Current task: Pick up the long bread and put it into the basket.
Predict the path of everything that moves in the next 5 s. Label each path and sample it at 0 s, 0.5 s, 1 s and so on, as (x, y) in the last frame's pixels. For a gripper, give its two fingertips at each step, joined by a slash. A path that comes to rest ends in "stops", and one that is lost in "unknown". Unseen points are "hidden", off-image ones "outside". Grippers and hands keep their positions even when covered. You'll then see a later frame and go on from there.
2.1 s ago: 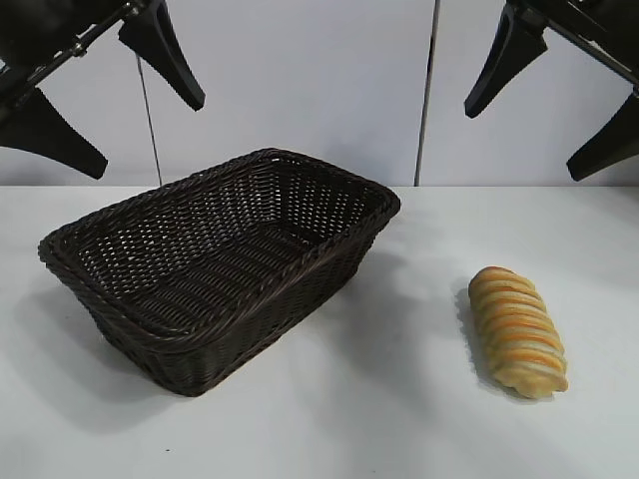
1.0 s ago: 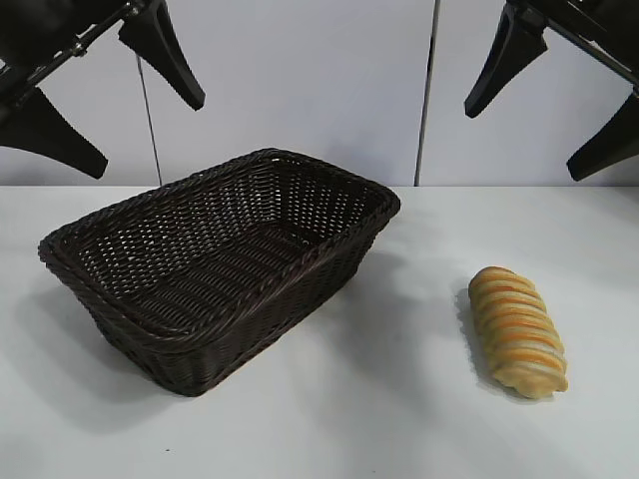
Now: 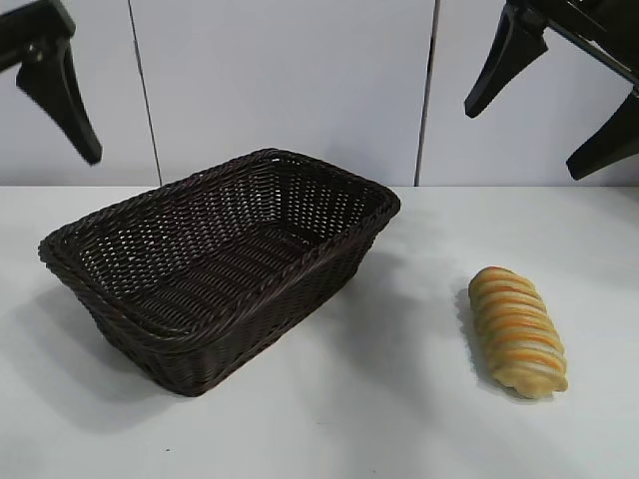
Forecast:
dark brown wicker basket: (220, 269) (234, 273) (247, 277) (267, 268) (312, 204) (310, 265) (307, 283) stops
left gripper: (96, 163)/(0, 205) (107, 219)/(35, 248) (119, 275)/(70, 291) (135, 302)/(105, 308) (173, 215)/(141, 221) (183, 264)/(150, 269) (212, 264)/(130, 273) outside outside outside outside

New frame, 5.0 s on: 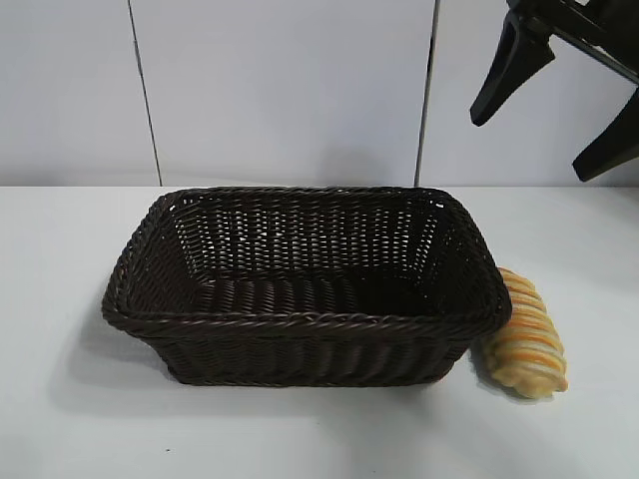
long ridged bread: (517, 332) (517, 332) (517, 332) (517, 332) (517, 332) (517, 332) (517, 333) (516, 334) (516, 334) (519, 327) (534, 292)
right gripper: (475, 124)/(579, 179) (476, 125)/(579, 179) (476, 126)/(580, 179) (535, 182)/(637, 197) (538, 260)/(635, 279) (504, 295)/(608, 318) (503, 296)/(589, 321) (501, 288)/(576, 314) (499, 285)/(571, 316) (506, 291)/(564, 323) (519, 262)/(559, 279)

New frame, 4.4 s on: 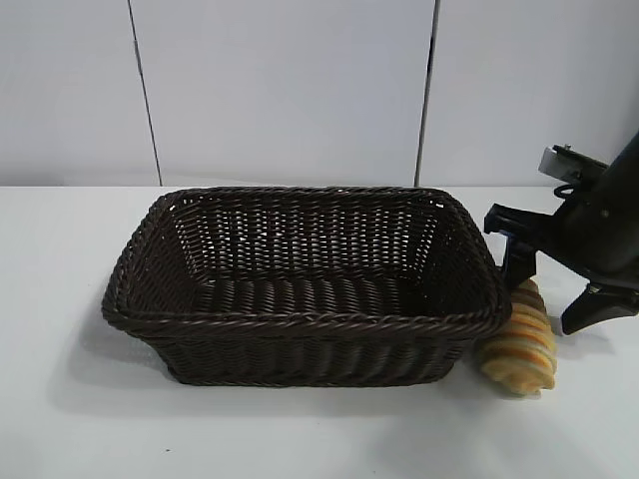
long ridged bread: (516, 334) (531, 299) (545, 264) (466, 256) (386, 248) (321, 247) (312, 276) (310, 284) stops
right gripper: (503, 297)/(565, 331) (517, 268)/(560, 288) (530, 238)/(555, 244) (450, 238)/(471, 239) (369, 237)/(387, 234) (299, 234)/(315, 225) (273, 220)/(295, 200) outside outside outside outside

